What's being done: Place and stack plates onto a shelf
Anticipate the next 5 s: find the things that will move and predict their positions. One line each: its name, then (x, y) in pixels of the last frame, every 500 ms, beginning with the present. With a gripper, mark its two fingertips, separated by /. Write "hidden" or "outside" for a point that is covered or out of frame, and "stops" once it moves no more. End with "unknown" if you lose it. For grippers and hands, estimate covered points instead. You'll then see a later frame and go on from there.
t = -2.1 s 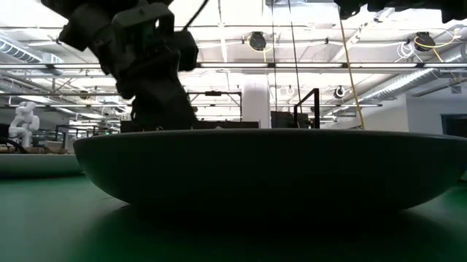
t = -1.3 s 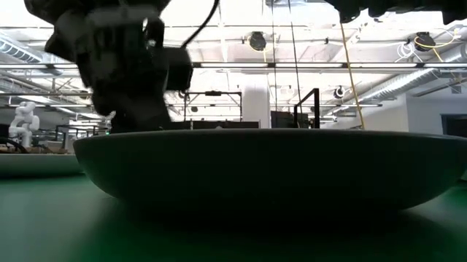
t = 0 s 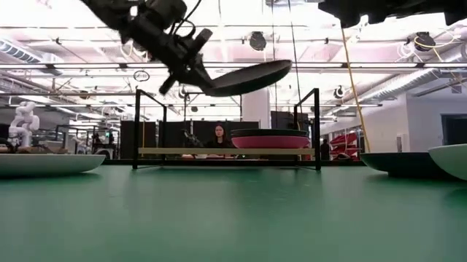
dark gray plate: (247, 78) (253, 92) (266, 108) (269, 118) (269, 126) (269, 132) stops
robot's left gripper: (215, 87)/(215, 87) (221, 90)/(221, 89) (240, 111)/(241, 110) (241, 113)/(242, 112) (240, 112)/(243, 111) (236, 98)/(241, 95) (212, 14)/(216, 11) outside (178, 22)/(180, 15) (178, 24)/(180, 16) (178, 27)/(180, 19)
robot's right gripper: outside/(320, 6) (325, 3)/(319, 8) (325, 3)/(319, 8) (326, 3)/(319, 9) (326, 3)/(319, 8) (326, 4)/(319, 9) (327, 27)/(321, 31) (323, 35)/(319, 39) (364, 98)/(357, 102) (395, 143)/(389, 144) (396, 153)/(391, 153)

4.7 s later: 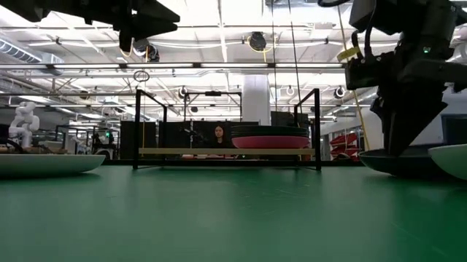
dark teal plate: (417, 162) (416, 164) (412, 164) (412, 164) (393, 153) (361, 142) (266, 53) (219, 77) (202, 117) (198, 136) (200, 140)
robot's left gripper: (178, 26)/(180, 18) (178, 27)/(180, 20) (177, 29)/(179, 22) (177, 30)/(179, 23) (177, 30)/(179, 23) (177, 30)/(179, 23) (178, 26)/(180, 18) (173, 9)/(176, 4) (171, 12)/(174, 8) (170, 16)/(174, 13) (168, 26)/(172, 22)
robot's right gripper: (395, 149)/(390, 150) (390, 145)/(387, 147) (389, 141)/(386, 145) (393, 151)/(389, 154) (398, 165)/(398, 166) (364, 111)/(364, 111) (270, 33)/(270, 33) (217, 73)/(217, 73) (194, 113)/(194, 113) (197, 140)/(197, 140) (196, 135)/(197, 134)

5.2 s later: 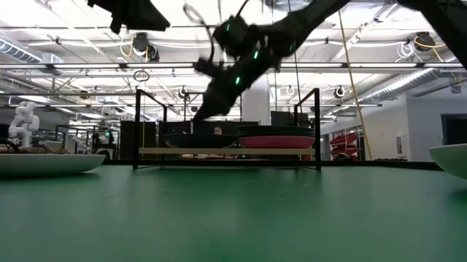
pale green plate: (40, 165) (40, 165) (40, 165) (40, 165) (40, 165) (45, 158) (51, 149) (84, 116) (134, 67) (179, 54) (201, 83)
robot's left gripper: (167, 30)/(171, 26) (139, 81)/(142, 78) (117, 117)/(122, 114) (97, 137)/(103, 133) (89, 140)/(97, 140) (72, 163)/(79, 166) (81, 164)/(81, 164) (106, 88)/(106, 88) (159, 46)/(160, 46) (193, 55)/(193, 55) (212, 81)/(212, 81)
robot's right gripper: (198, 117)/(199, 115) (237, 43)/(236, 44) (294, 10)/(291, 13) (299, 18)/(297, 21) (300, 20)/(297, 23) (301, 25)/(298, 27) (301, 25)/(298, 28) (301, 27)/(298, 29) stops

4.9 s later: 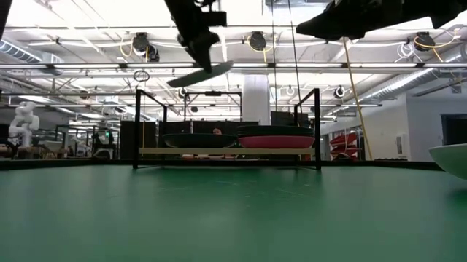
pale green plate: (200, 74) (207, 118) (204, 126) (201, 134) stops
pale green plate: (456, 161) (456, 161) (456, 161) (456, 161) (456, 161) (456, 161) (456, 161) (456, 161) (456, 161) (455, 157) (439, 138)
robot's left gripper: (210, 74)/(210, 74) (213, 115)/(213, 116) (208, 132)/(209, 133) (213, 84)/(216, 83) outside (191, 0)/outside (186, 12)/(185, 2) stops
robot's right gripper: (301, 29)/(298, 31) (301, 38)/(299, 39) (301, 38)/(299, 39) (301, 38)/(299, 39) (303, 41)/(300, 43) (309, 40)/(306, 43) (319, 45)/(315, 50) (370, 102)/(363, 107) (457, 124)/(444, 133) outside (438, 155)/(437, 155)

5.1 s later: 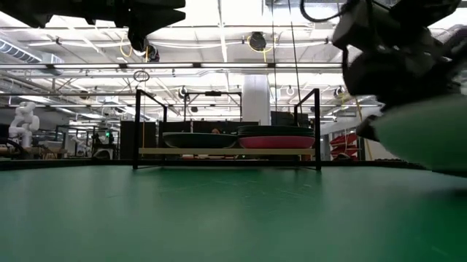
pale green plate: (436, 135) (312, 62) (193, 72) (193, 106) (197, 120) (200, 130) (200, 135) stops
robot's left gripper: (185, 14)/(184, 3) (185, 15)/(184, 4) (184, 8)/outside (181, 8)/outside (181, 13)/(180, 3) (180, 16)/(180, 5) (171, 42)/(170, 30) (115, 89)/(114, 78) (32, 114)/(24, 102) outside outside
robot's right gripper: (424, 150)/(423, 150) (257, 79)/(257, 79) (224, 80)/(224, 80) (223, 105)/(223, 105) (228, 110)/(228, 110) (227, 102)/(231, 103) (238, 36)/(241, 42) (287, 9)/(283, 18) (298, 20)/(293, 28) stops

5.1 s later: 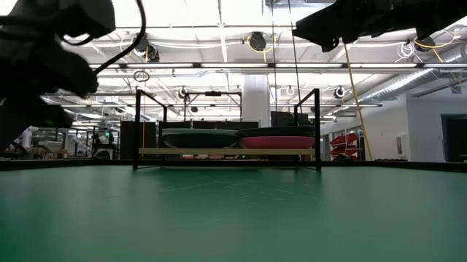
pale pink plate: hidden hidden hidden (16, 157) (62, 120) (108, 84) (155, 71) (191, 86) (201, 91) (204, 94) (205, 95)
robot's left gripper: outside outside outside outside (30, 144)/(29, 143) (118, 98)/(117, 97) (165, 94)/(164, 93) (186, 78)/(186, 78) (187, 95)/(187, 95) stops
robot's right gripper: (299, 24)/(294, 32) (299, 25)/(294, 32) (299, 24)/(294, 33) (300, 26)/(295, 34) (300, 29)/(295, 37) (301, 29)/(295, 37) (301, 29)/(295, 37) (298, 35)/(294, 40) (293, 31)/(292, 34) (291, 15)/(290, 18) (289, 22)/(289, 25)

